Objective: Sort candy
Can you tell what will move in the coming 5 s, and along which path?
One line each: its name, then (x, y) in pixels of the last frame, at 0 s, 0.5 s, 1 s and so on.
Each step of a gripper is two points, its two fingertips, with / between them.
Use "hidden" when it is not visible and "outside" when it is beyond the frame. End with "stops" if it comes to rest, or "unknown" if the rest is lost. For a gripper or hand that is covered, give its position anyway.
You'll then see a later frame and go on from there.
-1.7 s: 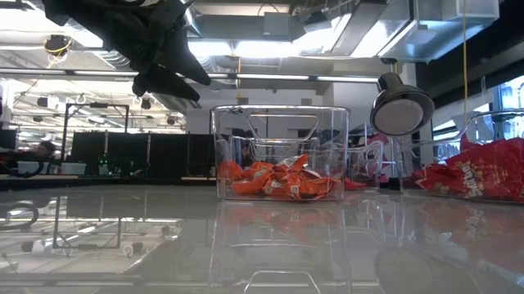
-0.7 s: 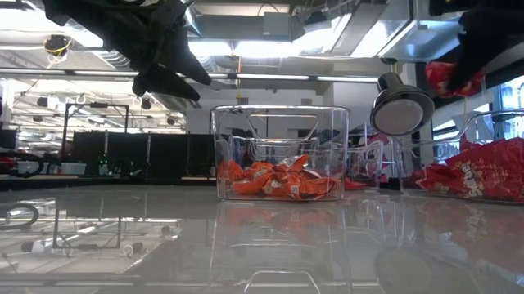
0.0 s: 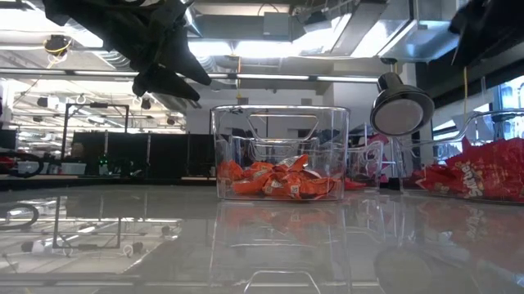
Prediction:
red Skittles packet: hidden hidden hidden hidden (489, 69) (478, 101) hidden hidden hidden hidden hidden
robot's right gripper: (480, 45)/(458, 70) outside outside outside (471, 61)/(468, 61) (474, 102)/(474, 100) (479, 63)/(469, 82) outside outside outside (490, 85)/(488, 85)

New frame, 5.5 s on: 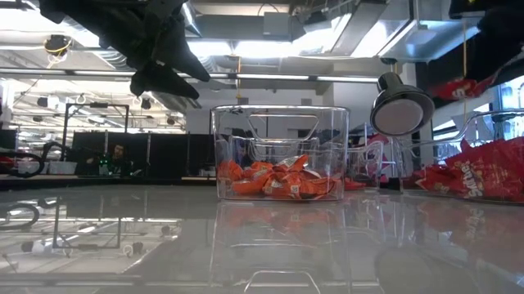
red Skittles packet: (463, 88) (480, 151) stops
red Skittles packet: hidden hidden hidden hidden hidden hidden hidden (488, 96) (464, 152) (459, 156) (459, 156)
robot's right gripper: (461, 88)/(462, 88) outside outside outside outside outside outside (475, 80)/(475, 80) (488, 102)/(488, 100) outside outside

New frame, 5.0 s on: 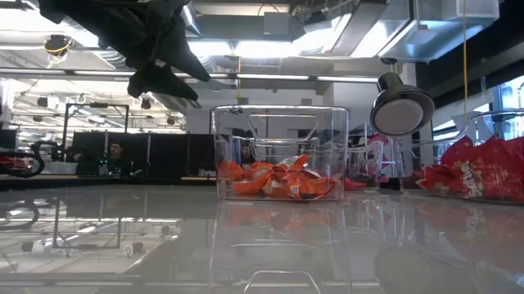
red Skittles packet: hidden hidden hidden hidden (473, 70) (460, 121) (430, 171) stops
robot's right gripper: outside outside outside outside (454, 68)/(454, 68) (462, 101)/(463, 100) (499, 53)/(485, 80) outside outside outside outside

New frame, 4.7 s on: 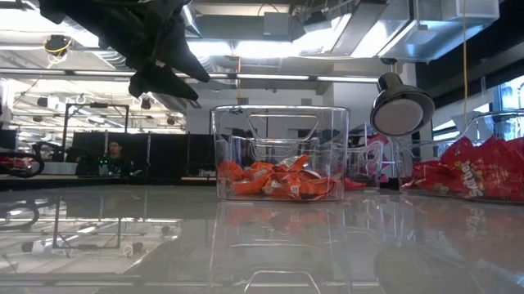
red Skittles packet: hidden hidden (490, 86) (474, 110) (453, 143) stops
robot's right gripper: outside outside (486, 61)/(485, 62) (461, 77)/(461, 78) (489, 63)/(483, 80) outside outside outside outside outside outside

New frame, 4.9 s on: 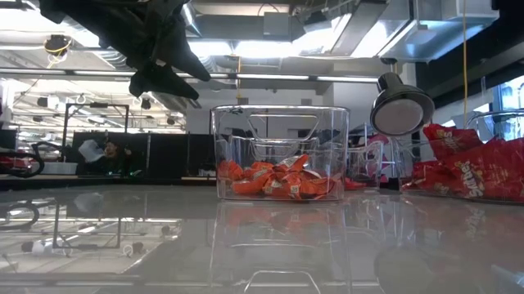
red Skittles packet: hidden hidden hidden hidden hidden hidden hidden (507, 59) (474, 86) (471, 137) (470, 137)
robot's right gripper: outside (480, 70)/(482, 73) (479, 49)/(482, 71) outside outside outside outside (508, 64)/(507, 65) (458, 72)/(458, 73) (479, 78)/(479, 84) outside

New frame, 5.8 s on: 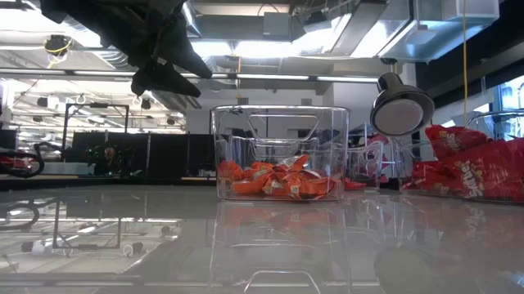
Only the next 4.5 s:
red Skittles packet: hidden hidden hidden hidden hidden (489, 93) (491, 105) (495, 125) (499, 141) (499, 141)
robot's right gripper: outside outside outside outside outside (490, 67)/(490, 67) (501, 72)/(501, 76) outside outside outside

